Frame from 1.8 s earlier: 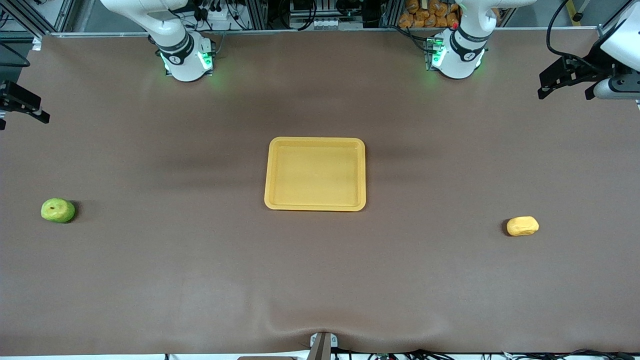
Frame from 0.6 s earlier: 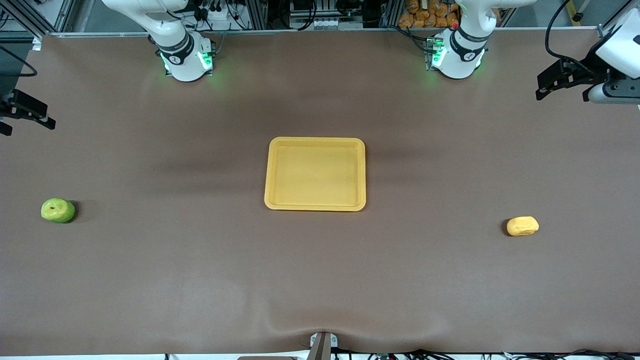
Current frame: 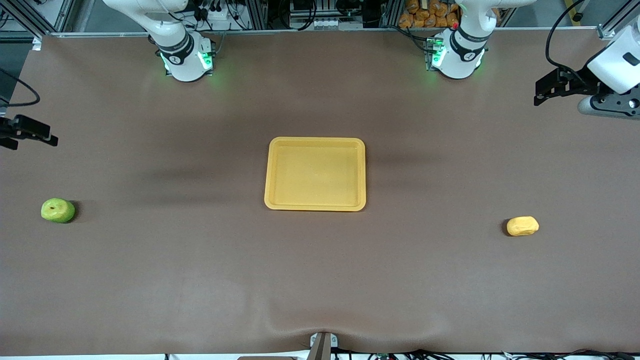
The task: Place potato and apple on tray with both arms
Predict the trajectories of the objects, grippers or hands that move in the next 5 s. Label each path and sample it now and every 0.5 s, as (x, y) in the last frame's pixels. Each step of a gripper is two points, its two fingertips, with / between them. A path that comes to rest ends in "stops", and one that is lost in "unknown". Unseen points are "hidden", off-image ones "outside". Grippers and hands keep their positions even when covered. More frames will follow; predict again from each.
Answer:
robot's left gripper: (538, 106)/(582, 111) (544, 115)/(586, 121) (544, 124)/(585, 132) (546, 137)/(585, 145) (548, 147)/(584, 158) (548, 160)/(581, 174) (543, 169)/(575, 185) (541, 180)/(570, 200) (540, 187)/(567, 208) (537, 193)/(561, 216) (532, 198)/(553, 222)
robot's right gripper: (19, 146)/(56, 142) (18, 170)/(52, 170) (8, 186)/(40, 189) (9, 203)/(40, 204) (35, 207)/(63, 205) (32, 206)/(61, 203) (40, 208)/(68, 204) (41, 210)/(69, 206) (43, 210)/(68, 206) (46, 207)/(70, 203) (55, 205)/(78, 200)

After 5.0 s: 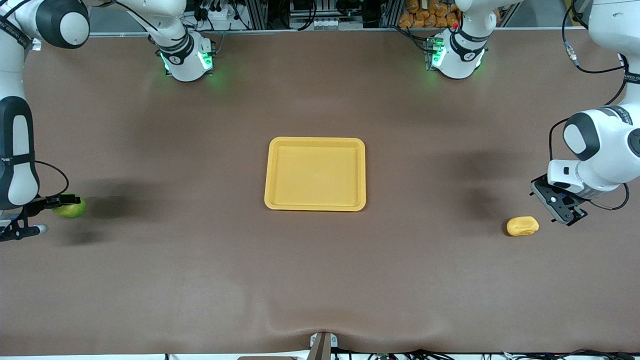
green apple: (69, 207) (75, 207) (73, 207) (80, 203) (92, 200) (105, 199) (122, 193) (148, 188) (181, 185) (215, 181) (249, 178)
yellow potato: (522, 226) (522, 226) (522, 226) (522, 226) (522, 226) (521, 226) (520, 227) (518, 227) (515, 228) (511, 228) (503, 225)
robot's left gripper: (532, 198)/(553, 222) (527, 204)/(543, 229) (524, 207)/(537, 232) (520, 211)/(532, 236) (518, 214)/(528, 237) (519, 218)/(526, 235) (519, 221)/(525, 234) (515, 224)/(521, 237) (510, 226)/(518, 239) (508, 224)/(518, 237) (498, 221)/(509, 233)
robot's right gripper: (55, 205)/(77, 200) (62, 205)/(83, 201) (61, 205)/(84, 202) (66, 200)/(90, 199) (78, 196)/(103, 198) (92, 194)/(117, 198) (106, 188)/(131, 195) (135, 180)/(159, 189) (169, 177)/(192, 188) (207, 172)/(229, 185) (240, 169)/(261, 182)

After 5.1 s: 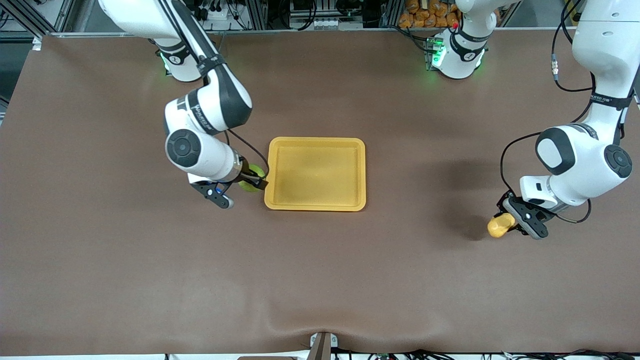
green apple: (252, 178) (274, 178) (282, 177) stops
yellow potato: (502, 225) (490, 223) (473, 219) (451, 214) (429, 208) (408, 199) (395, 193) hidden hidden hidden hidden
robot's left gripper: (496, 220)/(508, 232) (485, 217)/(497, 229) (467, 214)/(481, 224) (449, 210)/(463, 218) (423, 204)/(437, 210) (406, 197)/(421, 201) (386, 189)/(402, 192) (361, 183)/(377, 184) (348, 184)/(363, 184) (345, 183)/(359, 183) (340, 184)/(366, 184)
robot's right gripper: (243, 168)/(264, 182) (271, 168)/(289, 182) (277, 167)/(295, 181) (275, 168)/(294, 183) (266, 167)/(285, 185) (244, 174)/(265, 194) (215, 178)/(237, 199) (176, 182)/(199, 204) (133, 174)/(159, 195) (80, 148)/(117, 157) (43, 136)/(85, 137)

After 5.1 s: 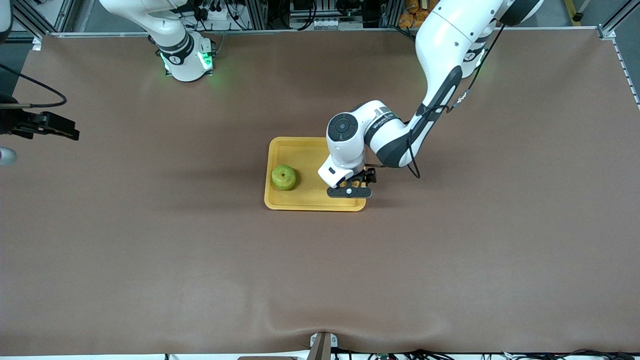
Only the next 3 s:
robot's left gripper: (339, 185)/(366, 185) (363, 190)/(394, 187) (410, 186)/(446, 181) (491, 161)/(531, 157) (524, 136)/(568, 133) (537, 108)/(583, 107) (542, 94)/(589, 94)
robot's right gripper: (35, 135)/(77, 136) (33, 122)/(74, 119) (15, 122)/(58, 116) (19, 119)/(62, 113) (13, 116)/(57, 111) stops

